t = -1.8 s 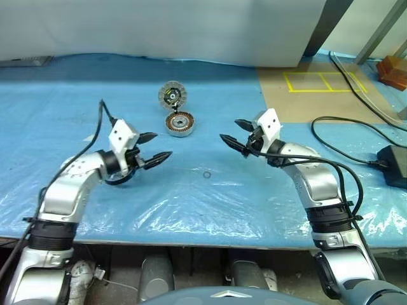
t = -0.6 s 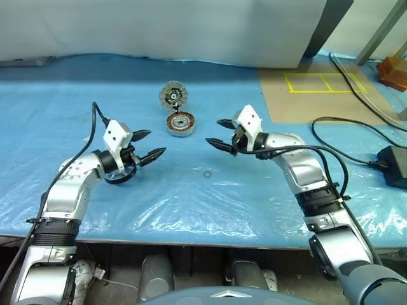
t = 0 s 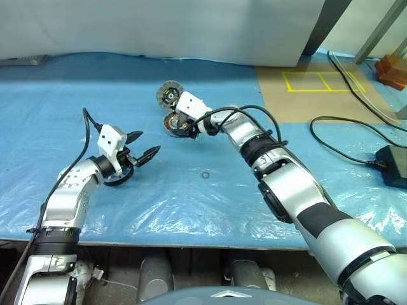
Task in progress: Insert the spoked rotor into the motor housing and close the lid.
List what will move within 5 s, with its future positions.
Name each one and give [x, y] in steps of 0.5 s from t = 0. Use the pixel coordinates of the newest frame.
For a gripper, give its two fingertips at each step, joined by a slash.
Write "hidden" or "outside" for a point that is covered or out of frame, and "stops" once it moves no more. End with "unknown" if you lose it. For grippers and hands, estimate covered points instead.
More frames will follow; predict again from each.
motor housing with copper coils: [178, 124] [178, 124] [176, 126] [177, 127] [177, 129] [171, 141] [167, 166] [168, 172] stops
round gray motor lid: [171, 95] [171, 94] [170, 95] [170, 96] [170, 98] [163, 111] [159, 133] [162, 138] [167, 139] [166, 139] [164, 140]
left gripper: [143, 132]/[160, 146] [143, 138]/[161, 152] [145, 142]/[165, 154] [147, 144]/[166, 156] [147, 143]/[167, 155] [148, 141]/[166, 156] [142, 137]/[159, 156] [145, 143]/[160, 162] [149, 152]/[164, 171] [153, 173]/[166, 196] [156, 171]/[169, 193]
right gripper: [174, 115]/[170, 131] [168, 118]/[164, 132] [167, 120]/[163, 133] [169, 123]/[165, 133] [169, 125]/[165, 134] [165, 135]/[162, 146] [164, 161]/[160, 175] [167, 165]/[163, 176] [170, 162]/[168, 168] [200, 156]/[198, 165] [205, 160]/[201, 172]

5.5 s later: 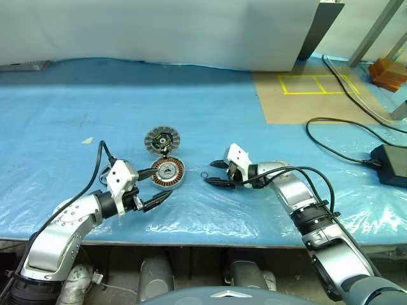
small ring washer: [204, 175] [204, 175] [198, 169] [181, 163] [168, 167] [163, 170] stops
left gripper: [159, 169]/[173, 190] [159, 172]/[173, 193] [157, 173]/[171, 193] [150, 173]/[164, 193] [146, 176]/[160, 195] stops
right gripper: [209, 164]/[203, 180] [204, 169]/[200, 179] [196, 164]/[194, 171] [180, 159]/[178, 166] [167, 164]/[164, 171] [163, 167]/[160, 174] [162, 166]/[160, 174] [164, 162]/[162, 171] [163, 164]/[162, 173] [163, 163]/[160, 179] [159, 152]/[155, 164]

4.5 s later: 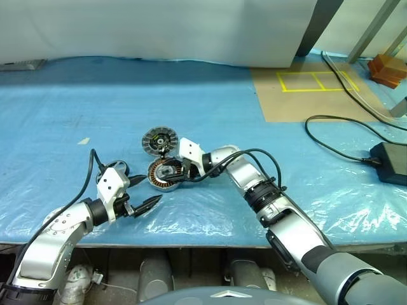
left gripper: [148, 176]/[163, 195] [148, 176]/[163, 195] [148, 176]/[163, 195] [150, 177]/[165, 195] [151, 177]/[167, 195] [152, 176]/[167, 194] [149, 173]/[163, 192] [132, 163]/[147, 181] [115, 153]/[130, 171] [105, 147]/[120, 164] [109, 157]/[118, 177]
right gripper: [163, 163]/[160, 179] [159, 152]/[155, 164] [157, 160]/[156, 165] [157, 154]/[156, 156] [159, 161]/[159, 162] [162, 166]/[161, 168] [163, 164]/[163, 166] [168, 161]/[168, 164] [173, 159]/[173, 161] [188, 159]/[188, 161] [193, 161]/[193, 163]

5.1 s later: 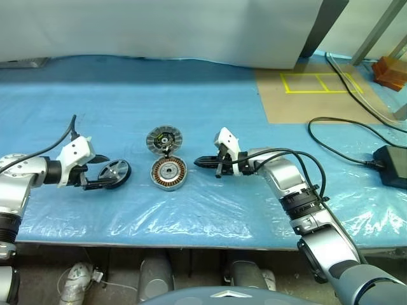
spoked rotor: [114, 174] [120, 173] [123, 175] [126, 176] [160, 171] [164, 168] [167, 168] [169, 170] stops
left gripper: [110, 159]/[118, 180] [120, 161]/[124, 182] [122, 166]/[128, 180] [125, 170]/[129, 180] [155, 165]/[160, 177] [160, 161]/[164, 173] [163, 161]/[166, 173] [161, 162]/[164, 178] [162, 156]/[167, 177] [147, 149]/[157, 166] [134, 132]/[148, 140]
right gripper: [194, 161]/[193, 163] [196, 163]/[196, 165] [196, 162]/[196, 164] [195, 161]/[195, 163] [208, 154]/[208, 156] [210, 156]/[210, 158] [210, 158]/[210, 160] [210, 159]/[210, 161] [209, 160]/[209, 162] [182, 159]/[182, 160] [167, 166]/[167, 168]

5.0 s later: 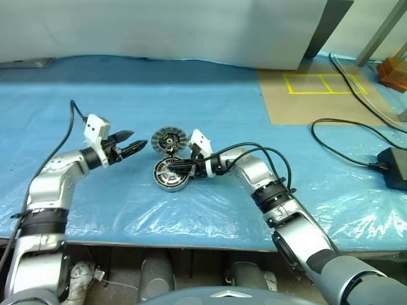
motor housing with copper coils: [172, 174] [172, 175] [176, 173] [174, 174] [175, 174] [173, 175] [171, 175] [169, 175] [167, 175] [164, 175] [163, 174]
round gray motor lid: [169, 141] [170, 141] [176, 146] [176, 165] [176, 170] [174, 170] [172, 172] [170, 172] [167, 172] [164, 171] [163, 170]
left gripper: [134, 132]/[148, 140] [160, 109]/[172, 118] [180, 121]/[186, 136] [186, 140]/[189, 158] [185, 151]/[187, 171] [178, 136]/[183, 159] [150, 144]/[162, 163] [144, 159]/[155, 178] [141, 169]/[151, 187] [139, 166]/[152, 183] [141, 163]/[153, 179]
right gripper: [167, 166]/[167, 168] [176, 169]/[176, 171] [202, 161]/[202, 163] [201, 156]/[201, 158] [197, 152]/[197, 154] [186, 155]/[185, 160] [174, 155]/[169, 177] [171, 155]/[166, 179] [165, 158]/[162, 180] [163, 158]/[159, 179] [161, 158]/[158, 180]

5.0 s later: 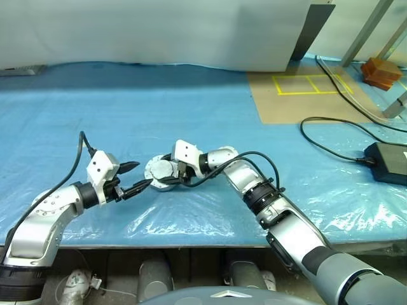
motor housing with copper coils: [163, 174] [164, 174] [166, 175] [168, 176] [169, 174] [170, 172] [171, 170] [170, 170] [170, 171] stops
round gray motor lid: [163, 170] [164, 171] [166, 172] [168, 173] [169, 171] [170, 169] [171, 167] [170, 168] [169, 168] [169, 169] [166, 167]
left gripper: [141, 163]/[153, 179] [150, 163]/[158, 173] [152, 168]/[155, 171] [154, 170]/[155, 171] [155, 169]/[156, 171] [156, 168]/[157, 170] [157, 166]/[158, 168] [156, 166]/[158, 168] [155, 166]/[157, 168] [155, 165]/[156, 168] [139, 122]/[140, 124]
right gripper: [161, 158]/[158, 180] [162, 158]/[159, 180] [164, 159]/[161, 181] [168, 156]/[162, 182] [171, 159]/[167, 179] [175, 164]/[172, 175] [179, 169]/[177, 171] [176, 165]/[175, 167] [177, 161]/[176, 163] [177, 158]/[176, 160] [174, 154]/[174, 156]

